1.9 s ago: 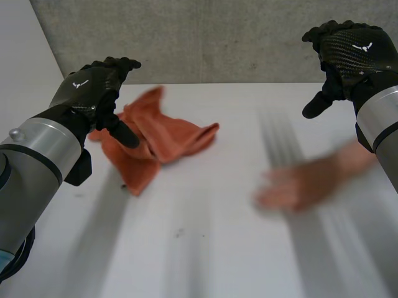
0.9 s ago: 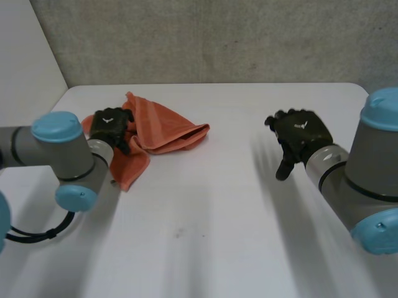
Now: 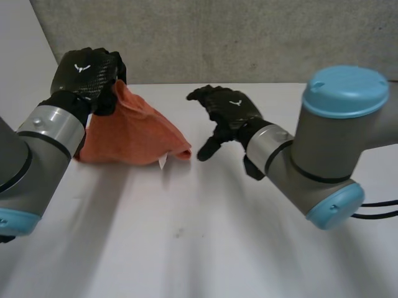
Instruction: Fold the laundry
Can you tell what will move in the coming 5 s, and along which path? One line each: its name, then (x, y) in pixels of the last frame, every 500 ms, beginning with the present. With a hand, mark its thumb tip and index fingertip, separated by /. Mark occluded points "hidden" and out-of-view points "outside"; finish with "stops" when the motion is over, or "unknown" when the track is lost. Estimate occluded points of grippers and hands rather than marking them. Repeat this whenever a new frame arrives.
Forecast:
orange towel: (129, 132) (103, 144) (206, 124) (218, 148) (230, 172) (237, 174) (228, 89) (218, 3) (211, 110) (211, 156) (213, 158)
left robot hand: (114, 94)/(124, 83) (95, 67)/(112, 52) (97, 66)/(110, 57) (114, 109)/(122, 89) (131, 151)/(134, 121) (145, 186)/(143, 147) outside outside (114, 169)/(119, 158) (114, 169)/(119, 158) (110, 164)/(115, 154)
right robot hand: (201, 157)/(188, 97) (164, 172)/(162, 142) (282, 73)/(276, 50) (258, 114)/(251, 95) (234, 155)/(225, 140) (215, 188)/(205, 176) outside outside (294, 193)/(287, 165) (307, 202)/(300, 174) (317, 212)/(308, 183)

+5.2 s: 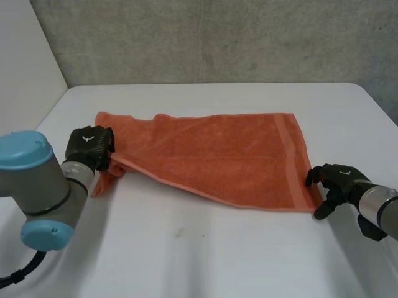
orange towel: (213, 158) (211, 153) (203, 157) (195, 165) (192, 168) (191, 169) (189, 165) (187, 160) (194, 113) (165, 120) (145, 136)
left robot hand: (108, 161)/(113, 151) (116, 124)/(124, 114) (107, 124)/(116, 113) (93, 132)/(101, 121) (87, 136)/(95, 126) (86, 139)/(93, 129) (89, 146)/(97, 137) (95, 153)/(103, 144) (92, 74)/(98, 63) (95, 112)/(101, 101) (100, 70)/(113, 58)
right robot hand: (318, 215)/(308, 184) (244, 205)/(237, 160) (246, 205)/(240, 163) (267, 207)/(262, 173) (267, 217)/(260, 184) (257, 222)/(248, 190) (279, 184)/(273, 164) (305, 145)/(302, 136) (331, 55)/(325, 42) (304, 126)/(298, 92) (233, 175)/(222, 121)

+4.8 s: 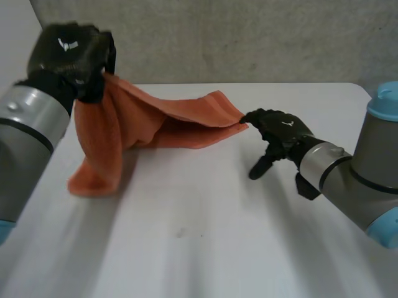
orange towel: (146, 128) (145, 149) (156, 141) (208, 174) (205, 78) (203, 119) (208, 143) (206, 146) (204, 150) (210, 173) (215, 179)
left robot hand: (99, 86)/(111, 73) (99, 39)/(115, 28) (64, 34)/(79, 24) (92, 129)/(102, 119) (71, 21)/(79, 13) (89, 119)/(95, 106) (98, 161)/(104, 150) (93, 174)/(98, 163) (86, 187)/(92, 176) (71, 200)/(81, 187) (79, 172)/(89, 156)
right robot hand: (252, 176)/(241, 121) (200, 169)/(192, 122) (257, 135)/(255, 121) (312, 156)/(300, 144) (339, 23)/(332, 12) (304, 136)/(295, 120) (321, 180)/(325, 164) (326, 179)/(331, 167) (334, 179)/(337, 171) (361, 203)/(348, 190) (349, 180)/(332, 163)

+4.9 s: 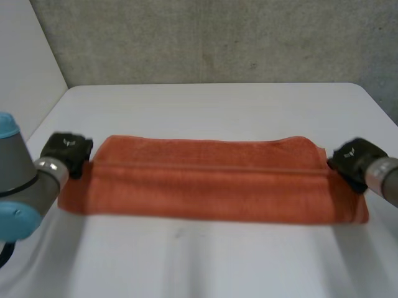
orange towel: (215, 180) (215, 173) (215, 167) (215, 165) (215, 165) (215, 165) (225, 154) (235, 138) (248, 139) (256, 139) (252, 113)
left robot hand: (78, 173)/(87, 159) (88, 169)/(100, 136) (99, 165)/(113, 113) (102, 167)/(116, 112) (101, 165)/(111, 110) (100, 166)/(110, 110) (103, 157)/(111, 107) (129, 152)/(136, 131) (118, 138)/(124, 130) (132, 140)/(144, 110) (189, 158)/(197, 125)
right robot hand: (348, 180)/(331, 165) (352, 178)/(338, 148) (357, 176)/(345, 131) (349, 175)/(344, 130) (305, 151)/(291, 109) (295, 145)/(287, 131) (306, 101)/(293, 83) (322, 49)/(314, 35) (339, 42)/(336, 30) (341, 41)/(339, 28) (355, 3)/(350, 1)

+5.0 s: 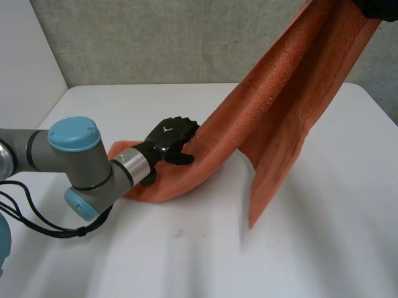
orange towel: (252, 112) (241, 158) (221, 112) (203, 136) (198, 147) (225, 132) (241, 113) (262, 113) (215, 163) (215, 124) (202, 114)
left robot hand: (191, 159)/(198, 127) (106, 136)/(113, 127) (101, 57)/(107, 43) (111, 139)/(117, 126) (115, 192)/(123, 166) (118, 201)/(126, 156) (151, 207)/(153, 162) (116, 172)/(114, 155) (66, 169)/(69, 157) (62, 88)/(68, 76) (73, 105)/(78, 92)
right robot hand: (357, 1)/(351, 0) (335, 104)/(331, 93) (327, 53)/(318, 37) (316, 120)/(310, 108) (322, 128)/(319, 118) (341, 55)/(341, 43) (322, 7)/(320, 0) (362, 5)/(359, 0) (358, 125)/(351, 115) (357, 74)/(349, 61) (340, 96)/(334, 83)

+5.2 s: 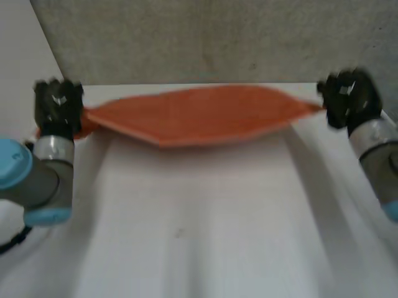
orange towel: (194, 115) (195, 146) (197, 151) (205, 178) (208, 168) (206, 165) (206, 165) (206, 165) (244, 171) (265, 175) (225, 173)
left robot hand: (77, 124)/(81, 110) (90, 190)/(98, 172) (72, 187)/(77, 171) (50, 217)/(60, 203) (75, 163)/(82, 148) (95, 156)/(103, 121) (95, 171)/(98, 126) (95, 186)/(93, 130) (97, 189)/(95, 133) (99, 191)/(97, 135) (99, 192)/(98, 135)
right robot hand: (331, 117)/(325, 104) (336, 165)/(332, 154) (339, 177)/(333, 165) (383, 209)/(371, 197) (340, 157)/(330, 143) (322, 142)/(311, 114) (329, 164)/(320, 139) (337, 187)/(328, 165) outside outside (182, 181)/(163, 159)

